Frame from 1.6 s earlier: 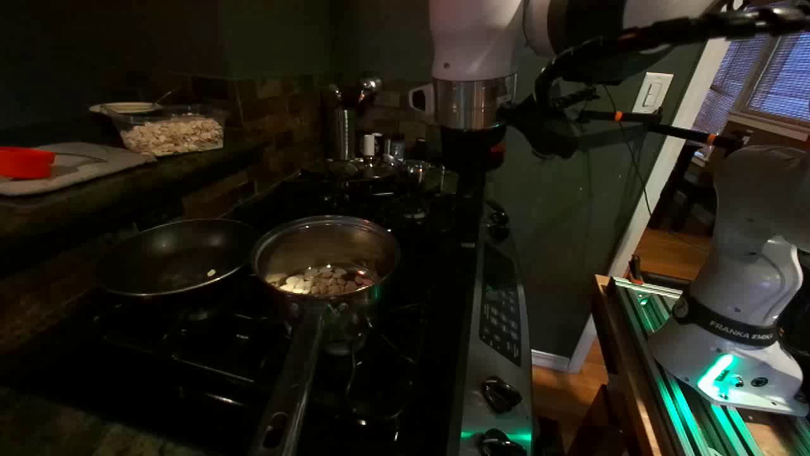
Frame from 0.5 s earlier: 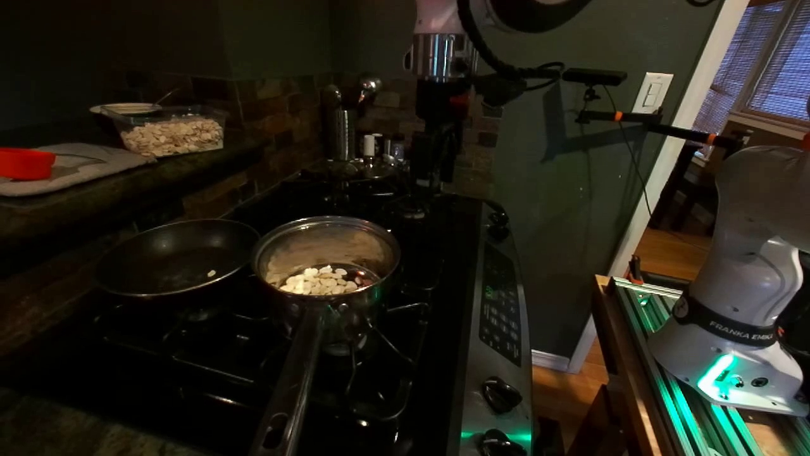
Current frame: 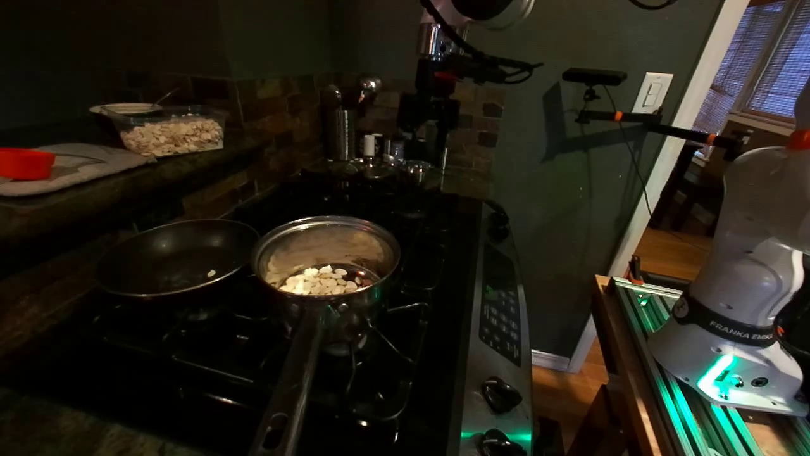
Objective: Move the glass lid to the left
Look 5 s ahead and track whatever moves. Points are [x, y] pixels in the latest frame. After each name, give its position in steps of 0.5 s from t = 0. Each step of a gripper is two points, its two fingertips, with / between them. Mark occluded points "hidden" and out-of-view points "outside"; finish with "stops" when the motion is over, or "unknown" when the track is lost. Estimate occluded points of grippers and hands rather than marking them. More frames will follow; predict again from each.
gripper: [439, 151]/[411, 153] [434, 133]/[406, 132] [429, 126]/[399, 123] [427, 125]/[397, 121] [407, 125]/[380, 124] [395, 139]/[371, 142] [390, 147]/[367, 151] [385, 154]/[363, 157] [382, 158]/[359, 159] stops

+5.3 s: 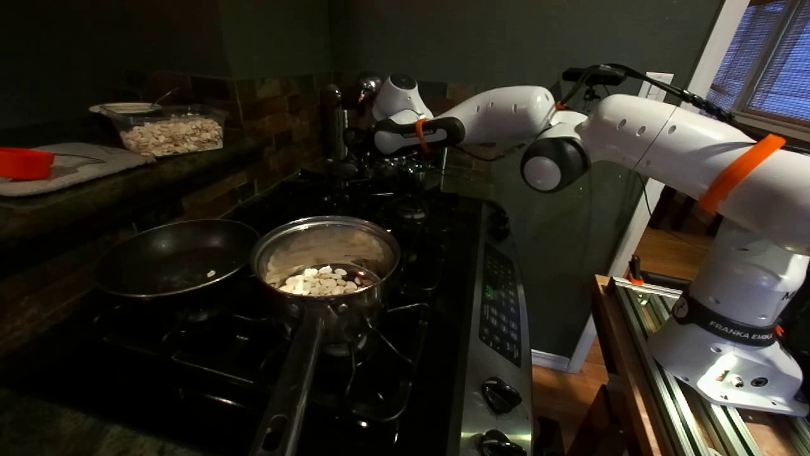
glass lid: [362, 168] [362, 168] [362, 168] [362, 168] [362, 168] [365, 168] [368, 168] [369, 168] [368, 160] [360, 153] [351, 147]
gripper: [373, 159]/[360, 160] [362, 157]/[362, 157] [362, 151]/[360, 151] [374, 149]/[358, 151] [384, 156]/[360, 159] [382, 160]/[362, 163] [376, 159]/[364, 161] [377, 159]/[365, 161] [375, 150]/[363, 152] [370, 141]/[357, 142] [357, 127]/[344, 129]

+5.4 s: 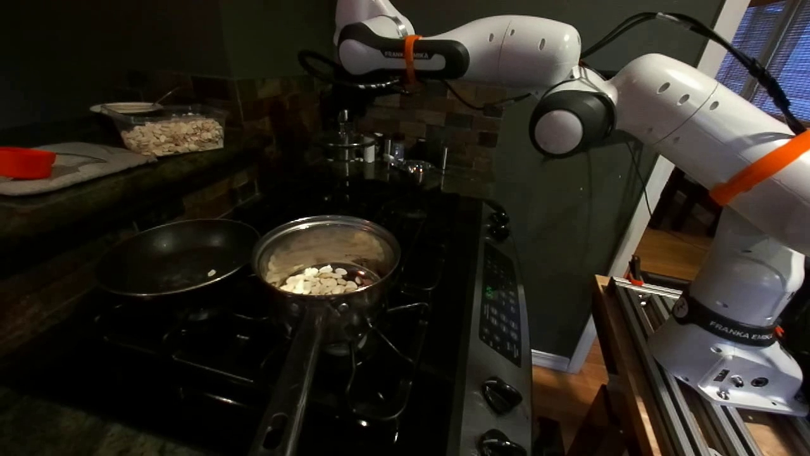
glass lid: [344, 142] [346, 140] [350, 137] [356, 134] [350, 141] [337, 153] [320, 168] [304, 184] [299, 196] stops
gripper: [350, 123]/[336, 126] [356, 118]/[343, 122] [355, 123]/[343, 126] [360, 121]/[350, 123] [354, 128]/[344, 130] [338, 135]/[330, 137] [320, 153]/[315, 157] [298, 165]/[293, 171] [296, 178]/[293, 185] [292, 182]/[291, 189] [290, 183]/[290, 190]

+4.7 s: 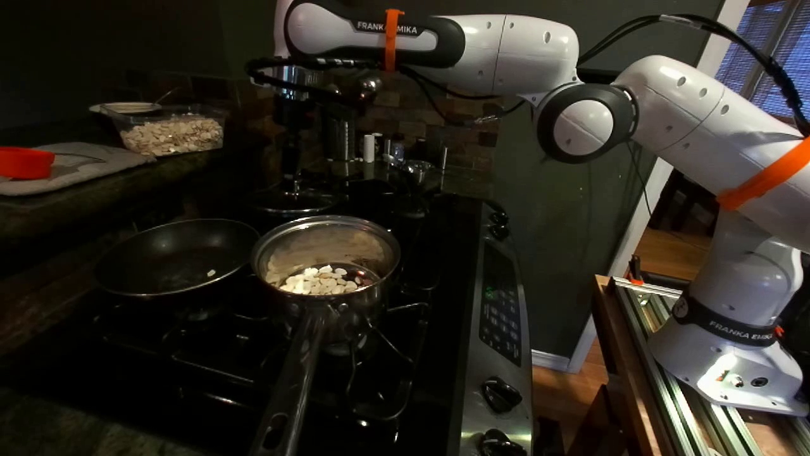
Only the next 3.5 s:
gripper: [290, 183]/[290, 190] [290, 183]/[290, 190] [293, 185]/[294, 192] [293, 186]/[295, 193] [292, 187]/[294, 193] [290, 184]/[294, 195] [307, 169]/[308, 181] [358, 125]/[347, 129]

